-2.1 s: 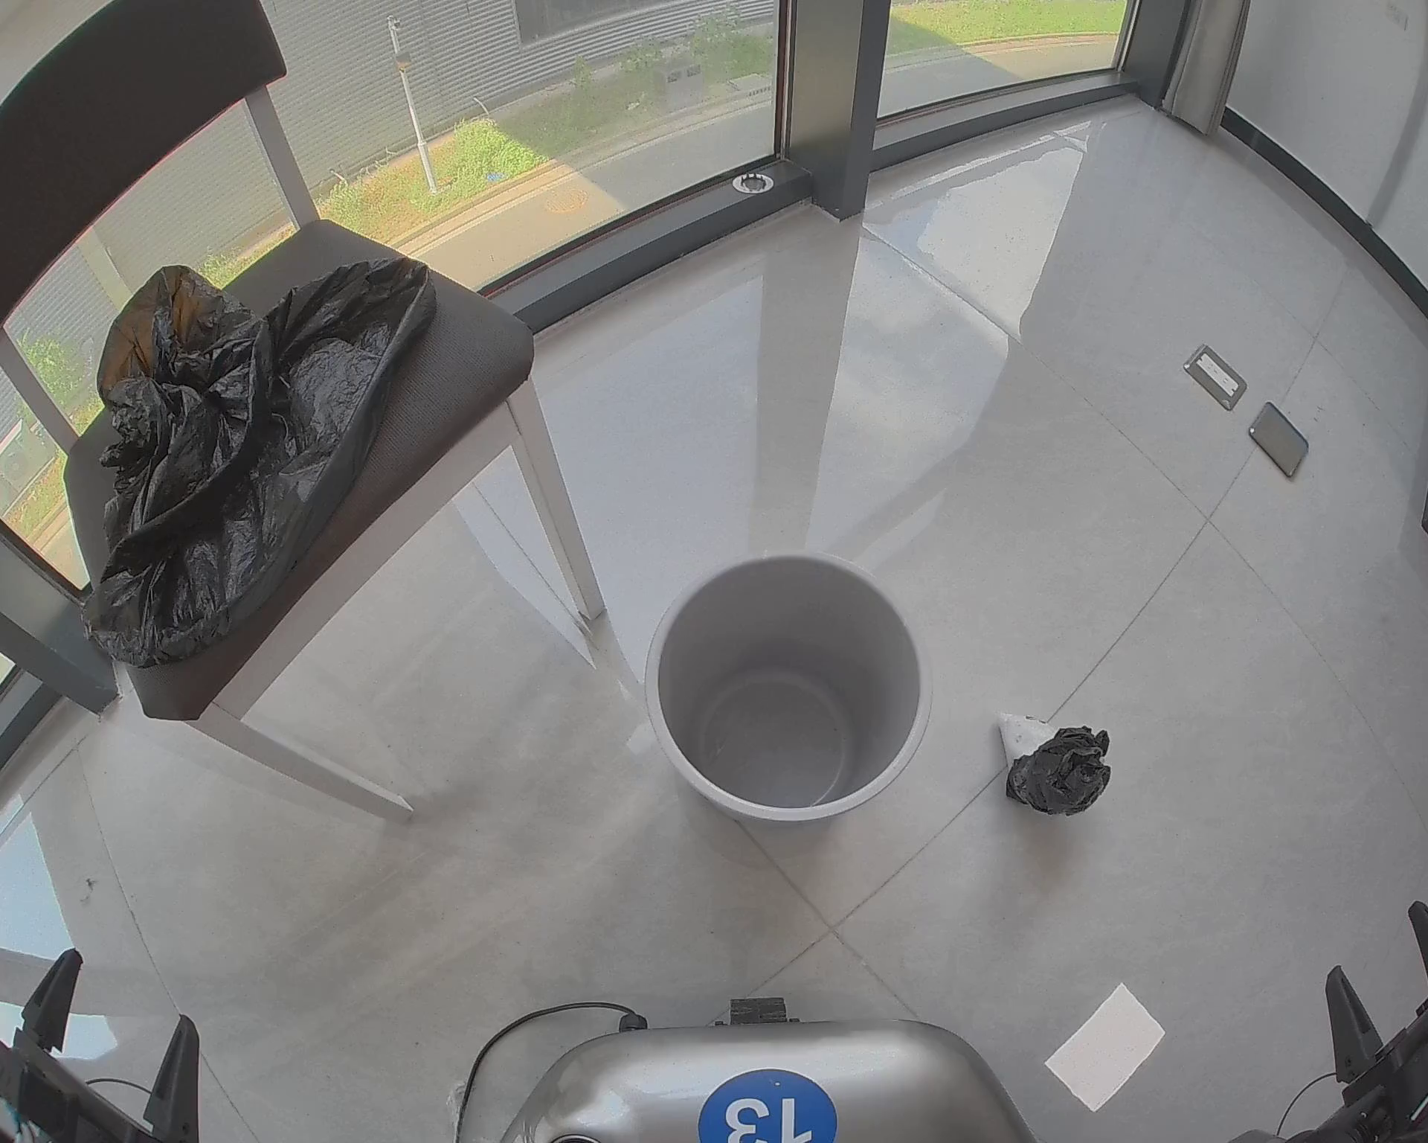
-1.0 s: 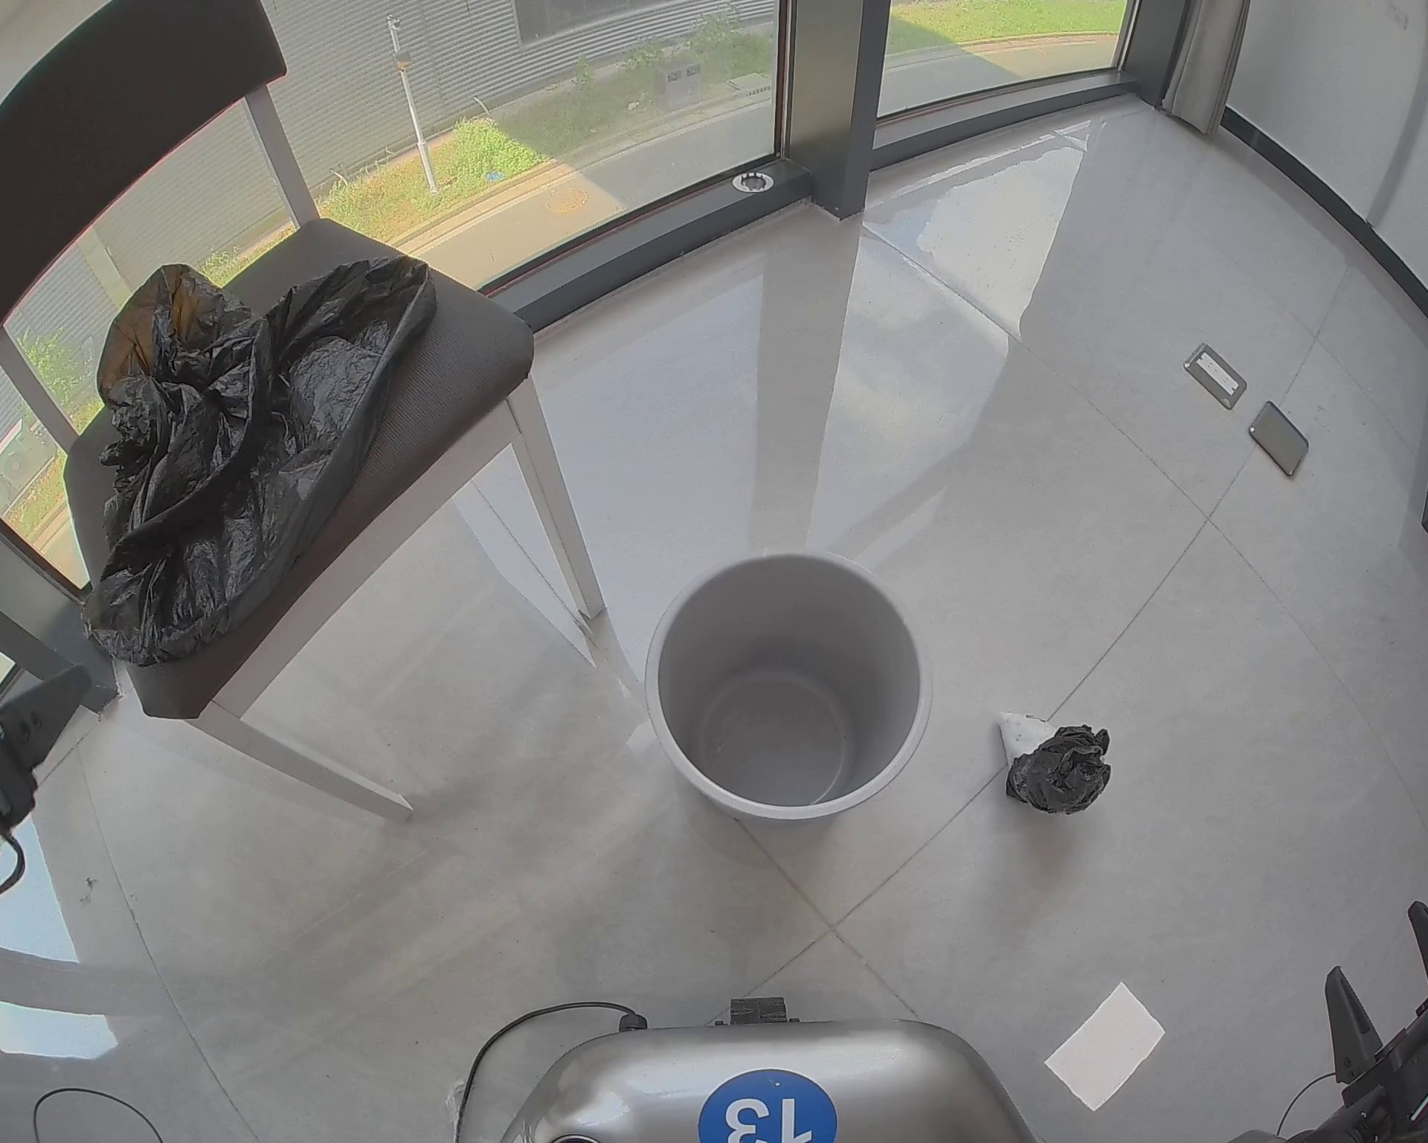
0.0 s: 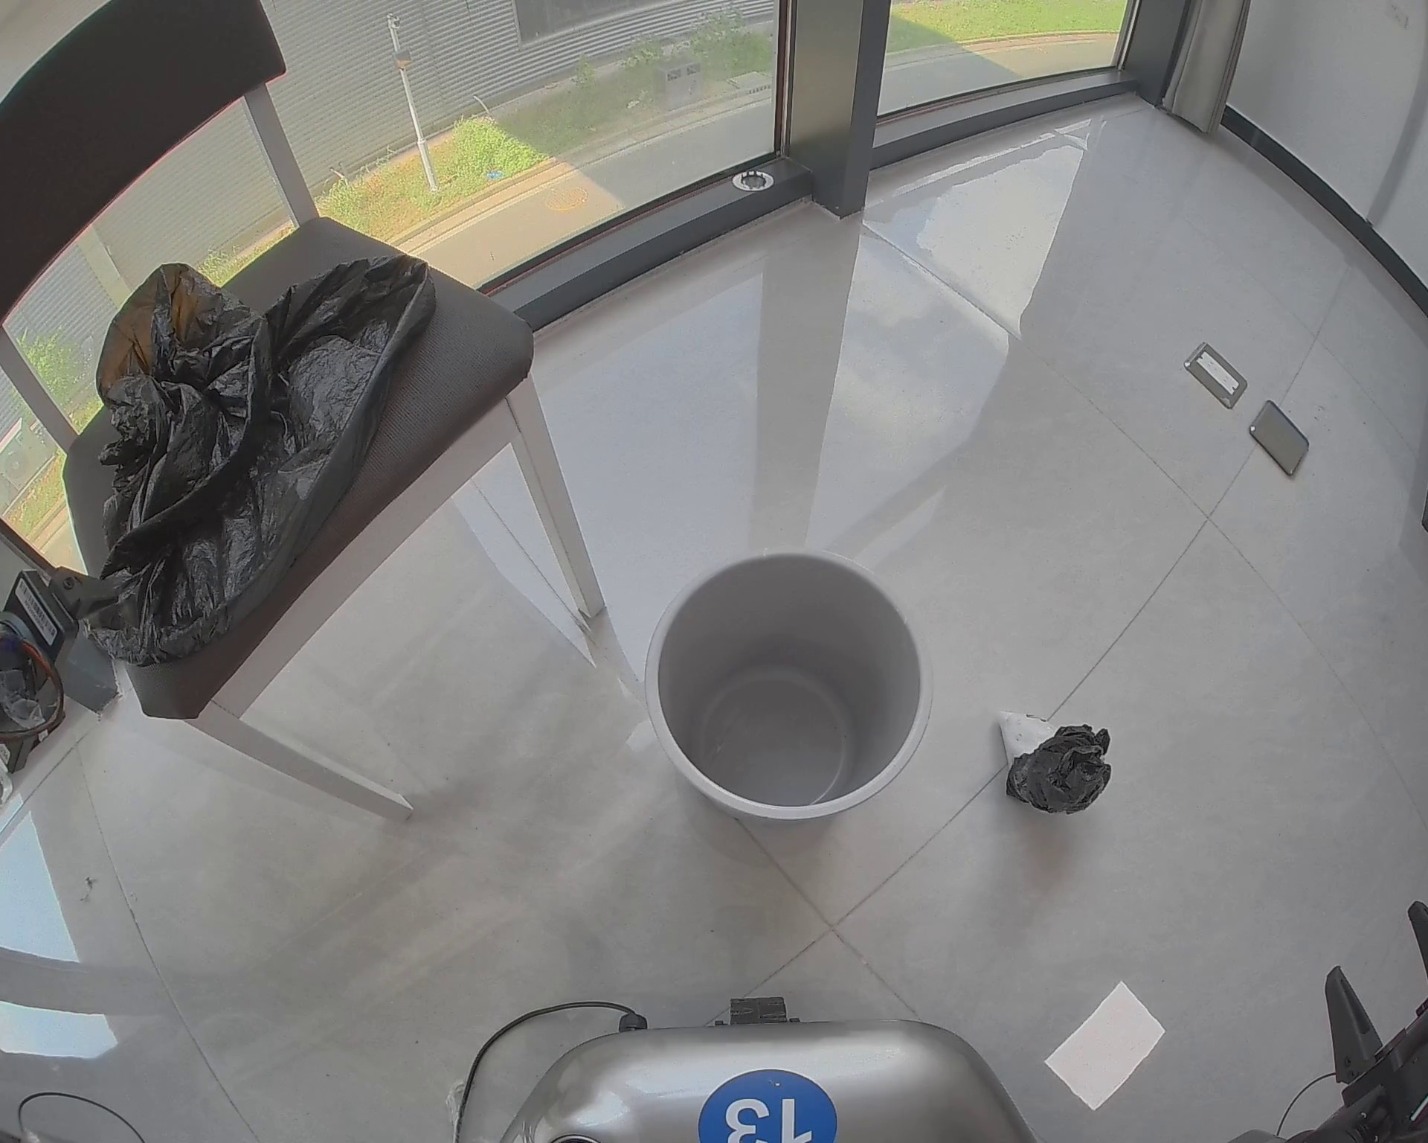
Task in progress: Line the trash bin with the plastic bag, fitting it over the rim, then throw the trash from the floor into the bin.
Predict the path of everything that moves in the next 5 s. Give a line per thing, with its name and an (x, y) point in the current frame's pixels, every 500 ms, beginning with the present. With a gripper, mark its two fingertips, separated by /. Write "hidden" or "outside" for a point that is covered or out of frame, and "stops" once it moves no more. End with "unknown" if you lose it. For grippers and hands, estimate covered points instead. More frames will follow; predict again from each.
black plastic bag: (241, 442) (241, 442) (247, 437) (257, 419) (273, 400) (317, 427) (375, 466) (425, 512) (519, 533) (525, 557) (533, 524)
robot's left gripper: (60, 711)/(115, 603) (94, 670)/(145, 563) (142, 610)/(144, 604) (131, 576)/(133, 571) (156, 537)/(158, 531) (231, 455)/(234, 448) (264, 474)/(267, 469) (368, 296)/(372, 290) (533, 418)/(538, 419) (560, 281)/(566, 278) (603, 263)/(608, 259)
robot's right gripper: (1341, 966)/(1415, 908) (1340, 966)/(1415, 908) (1341, 966)/(1415, 907) (1341, 966)/(1415, 908) (1338, 969)/(1413, 908) (1333, 975)/(1411, 908) (1405, 896)/outside (1328, 807)/(1373, 781) (1234, 804)/(1289, 786) (1158, 715)/(1215, 723) (1011, 608)/(1086, 653)

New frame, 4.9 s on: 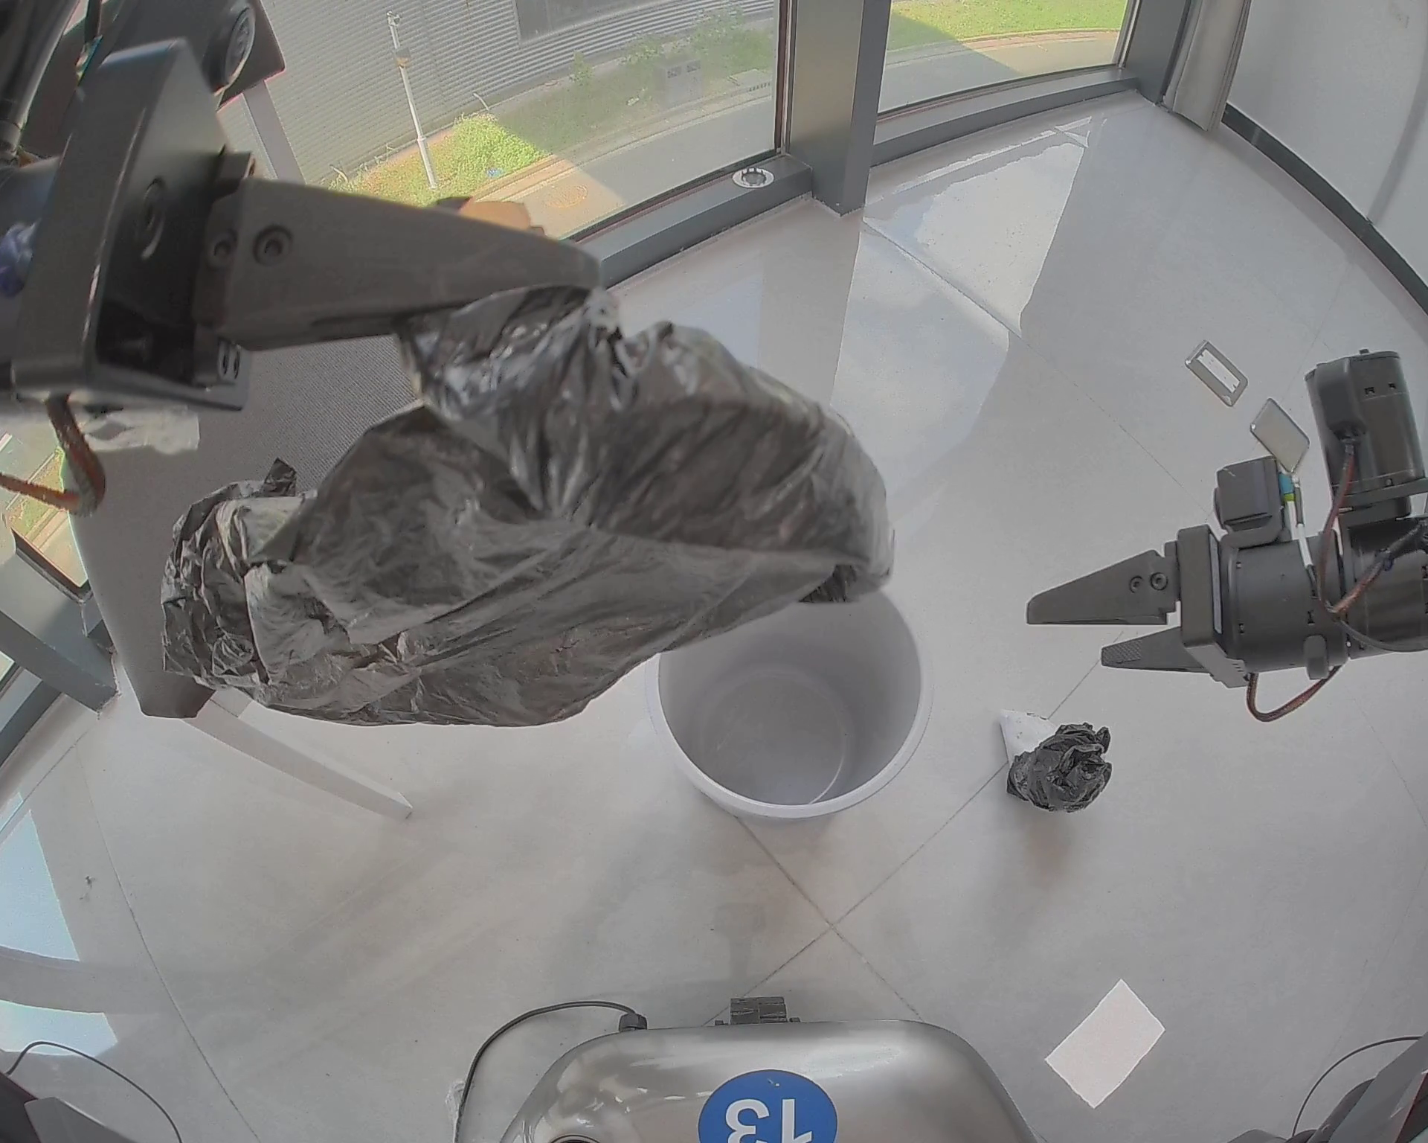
black plastic bag: (529, 516) (549, 558) (553, 547) (556, 536) (511, 493) (457, 366) (458, 358) (460, 362) (463, 367) (467, 368) (476, 368)
robot's left gripper: (583, 289)/(588, 285) (622, 292)/(626, 290) (605, 229)/(609, 226) (584, 216)/(588, 212) (554, 116)/(557, 110) outside outside outside outside outside outside
robot's right gripper: (1035, 611)/(1106, 655) (924, 525)/(1002, 592) (836, 492)/(923, 570) (810, 589)/(901, 672) (825, 700)/(905, 763) (770, 717)/(859, 773) (773, 714)/(862, 772) (754, 752)/(849, 809) (751, 763)/(848, 819) (897, 691)/(973, 756) (793, 618)/(894, 684)

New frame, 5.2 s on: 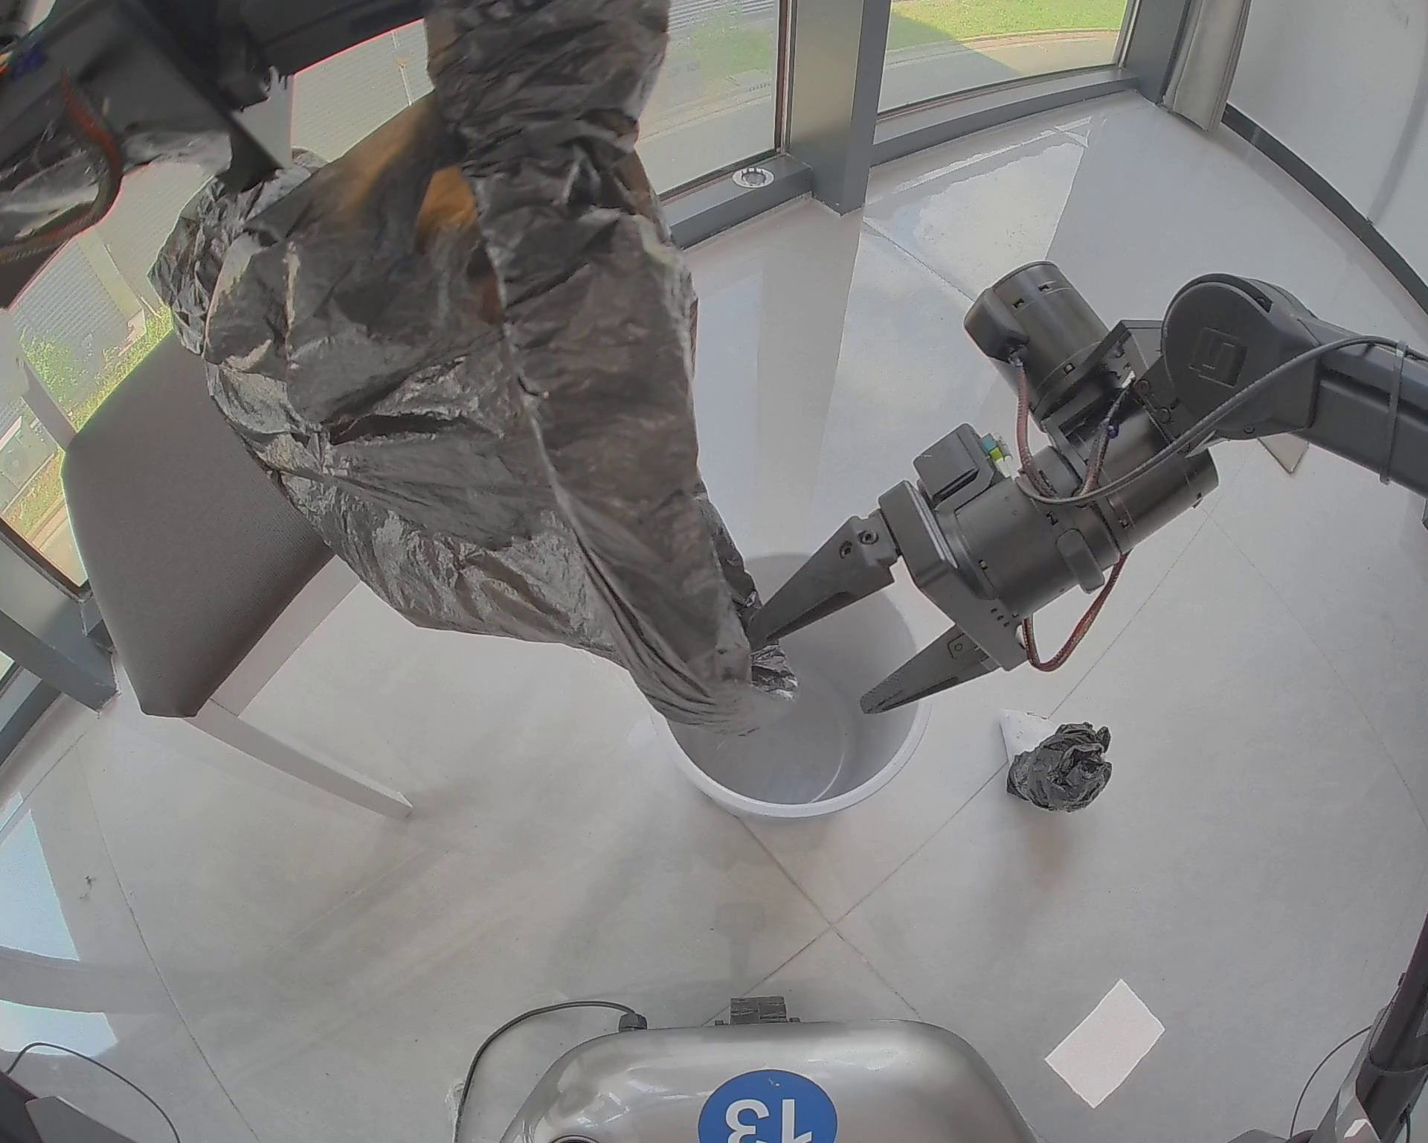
black plastic bag: (480, 368) (473, 375) (487, 406) (546, 461) (671, 553) (778, 587) (834, 602) (865, 624) (870, 653) (856, 665) (836, 652)
robot's left gripper: outside outside outside outside (732, 147)/(739, 141) (793, 244)/(800, 240) (837, 313)/(843, 310) (856, 378)/(862, 375) (861, 433)/(865, 430) (800, 449)/(804, 447) (766, 435)/(770, 433)
robot's right gripper: (757, 642)/(865, 704) (674, 734)/(796, 778) (734, 778)/(739, 780) (860, 776)/(865, 778) (1011, 720)/(1015, 721) (1088, 691)/(1092, 691) (1110, 668)/(1113, 668) (1086, 689)/(1090, 689) (1085, 699)/(1088, 699) (1061, 719)/(1064, 719) (1039, 747)/(1043, 747)

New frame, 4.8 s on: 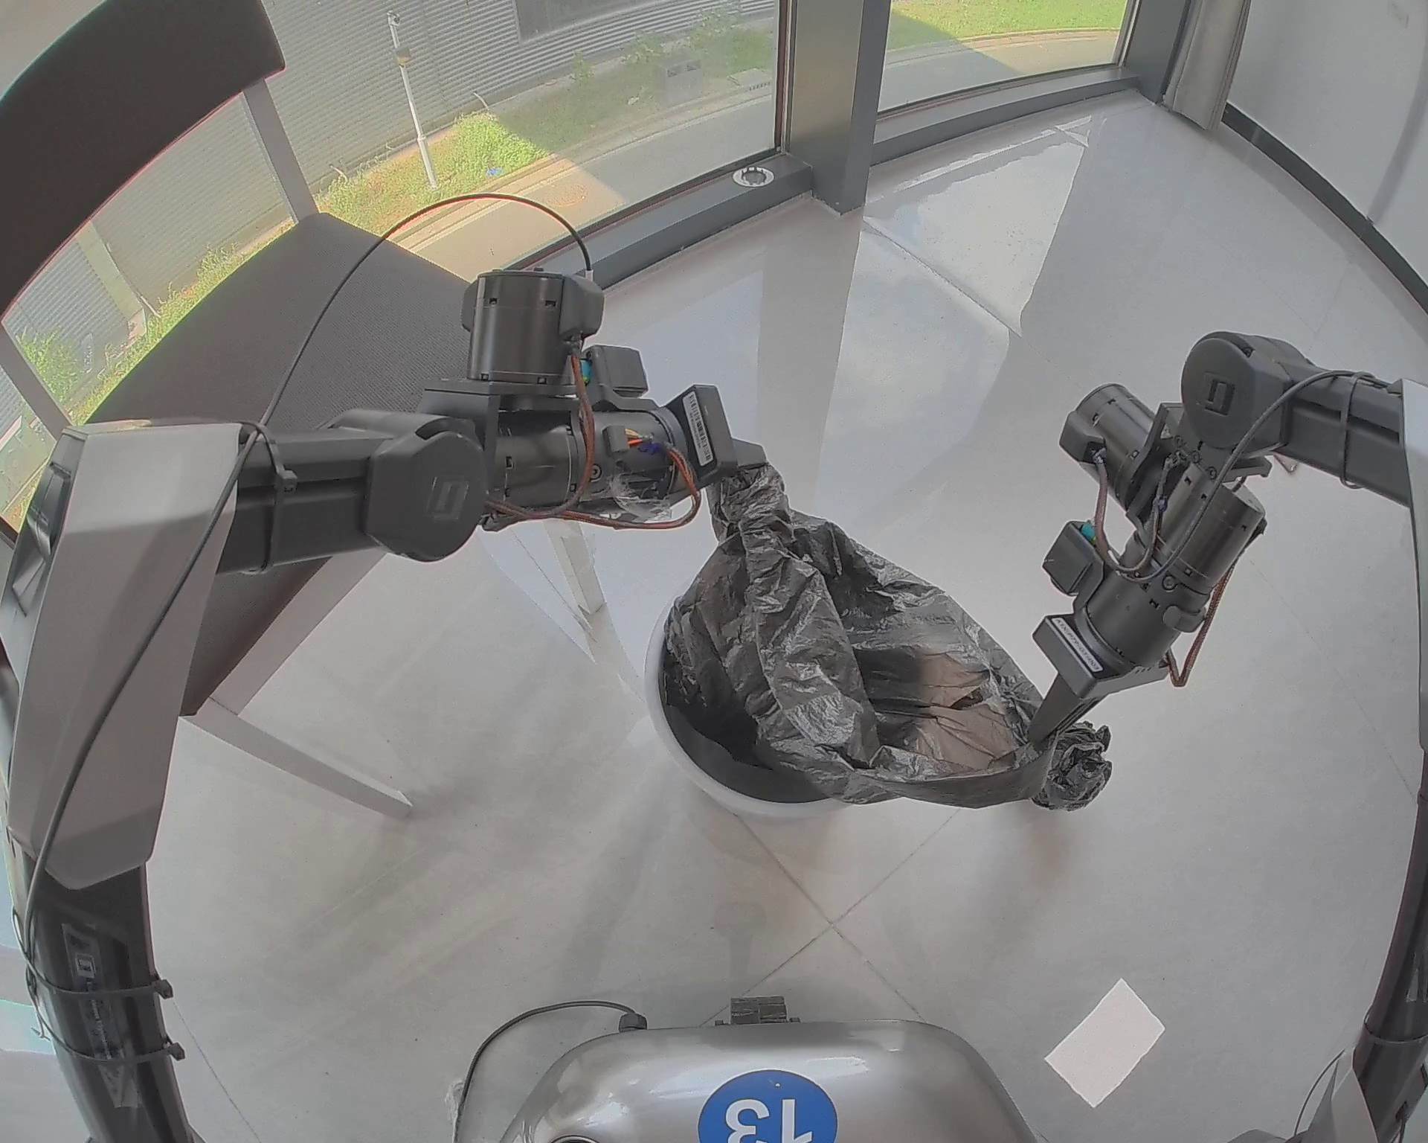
black plastic bag: (835, 661) (839, 638) (835, 618) (812, 630) (816, 644) (809, 659) (802, 669) (800, 672) (797, 675) (786, 680) (775, 685)
robot's left gripper: (760, 463)/(765, 461) (783, 420)/(787, 418) (786, 401)/(790, 399) (776, 443)/(780, 441) (740, 547)/(744, 546) (697, 659)/(701, 658) (699, 658)/(703, 658) (756, 684)/(761, 684) (681, 683)/(685, 682) (633, 725)/(638, 725) (616, 730)/(623, 729)
robot's right gripper: (1037, 741)/(1040, 740) (1052, 737)/(1055, 736) (1040, 724)/(1061, 719) (1022, 742)/(1103, 719) (1029, 757)/(1111, 726) (1030, 770)/(1111, 734) (1029, 771)/(1110, 734) (1039, 776)/(1120, 738) (1035, 779)/(1116, 740) (1027, 788)/(1109, 746) (1026, 789)/(1108, 747)

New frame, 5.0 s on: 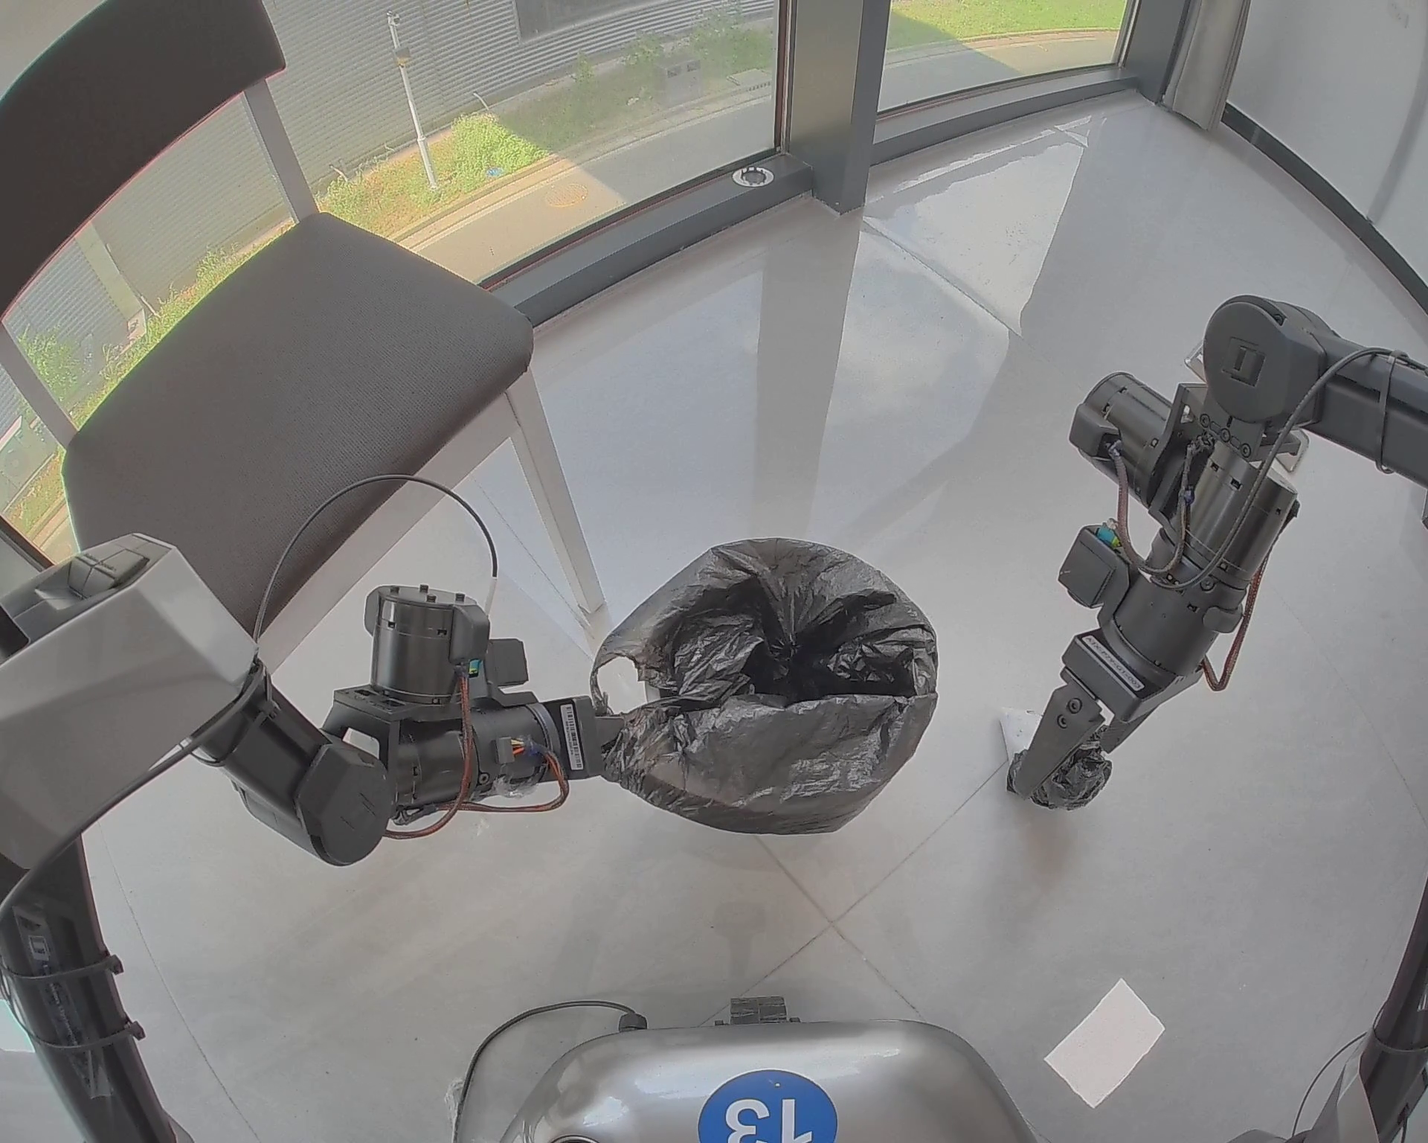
robot's left gripper: (613, 730)/(625, 729) (570, 720)/(663, 710) (668, 656)/(774, 668) (754, 635)/(847, 707) (767, 696)/(848, 778) (773, 728)/(850, 806) (811, 763)/(816, 767) (829, 771)/(832, 774) (844, 826)/(848, 830) (821, 755)/(895, 816) (807, 746)/(896, 816)
robot's right gripper: (1026, 789)/(1108, 747) (1015, 797)/(1097, 751) (1028, 800)/(1110, 747) (1084, 797)/(1157, 733) (1110, 787)/(1178, 720) (1118, 781)/(1184, 714) stops

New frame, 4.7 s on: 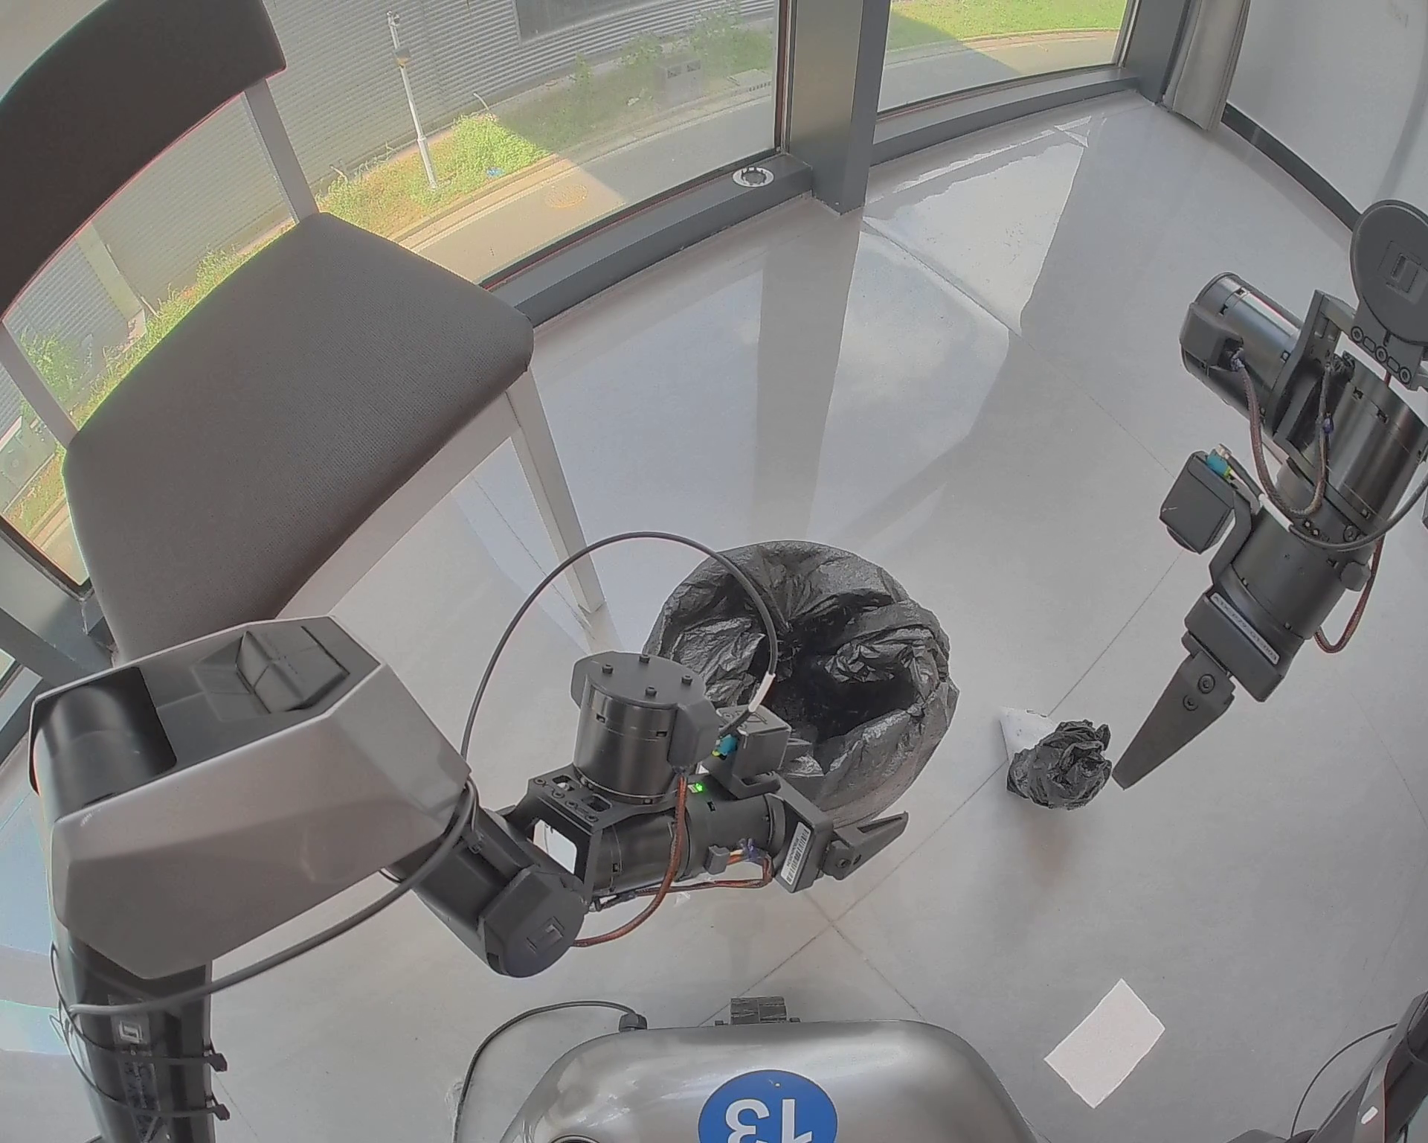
robot's left gripper: (810, 751)/(901, 826) (805, 747)/(889, 813) (844, 780)/(848, 783) (879, 824)/(883, 827) (848, 802)/(852, 805) (763, 711)/(862, 769) (697, 660)/(819, 714) (660, 619)/(788, 668) (604, 576)/(735, 617) (576, 556)/(706, 592) (577, 534)/(708, 568)
robot's right gripper: (1125, 776)/(1189, 707) (1127, 776)/(1190, 707) (1127, 776)/(1190, 707) (1130, 776)/(1193, 707) (1137, 782)/(1199, 713) (1176, 794)/(1229, 719) (1183, 683)/(1239, 608) (1057, 600)/(1134, 545) (1074, 735)/(1142, 684) (1058, 750)/(1123, 706) (1045, 750)/(1107, 713)

